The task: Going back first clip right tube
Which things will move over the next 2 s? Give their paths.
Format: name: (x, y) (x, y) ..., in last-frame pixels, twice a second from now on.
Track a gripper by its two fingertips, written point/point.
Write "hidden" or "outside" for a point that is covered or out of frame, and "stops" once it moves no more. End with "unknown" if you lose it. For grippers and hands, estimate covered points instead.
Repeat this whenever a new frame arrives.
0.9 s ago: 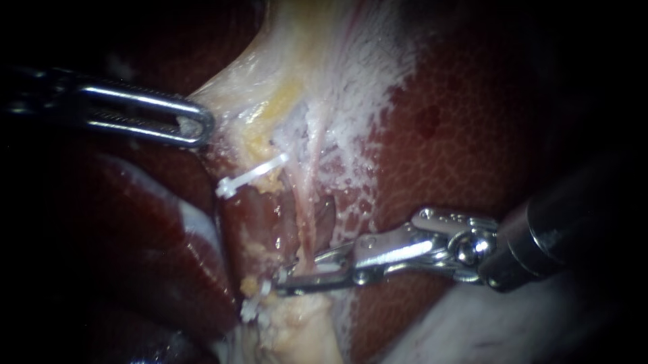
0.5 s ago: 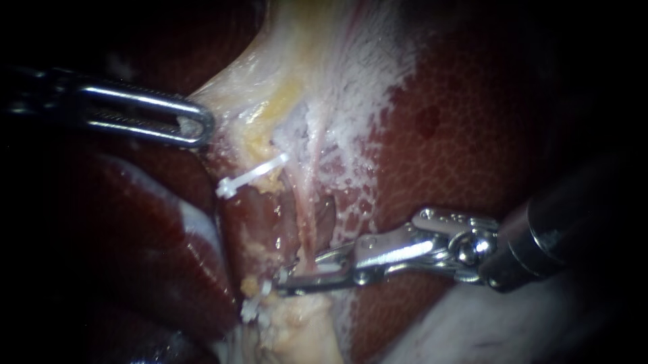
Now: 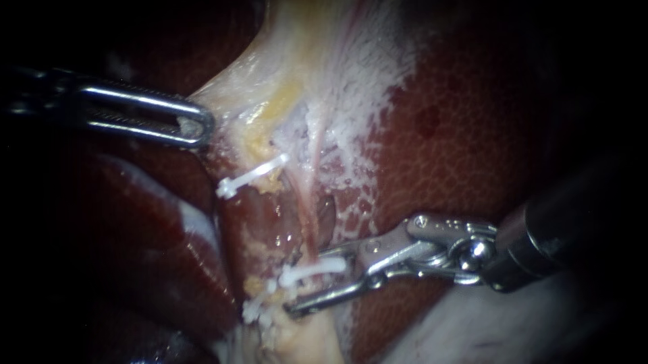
right gripper: (286, 266)/(288, 310) (291, 253)/(289, 310) (322, 238)/(328, 300) (372, 197)/(384, 262) (397, 179)/(406, 246)

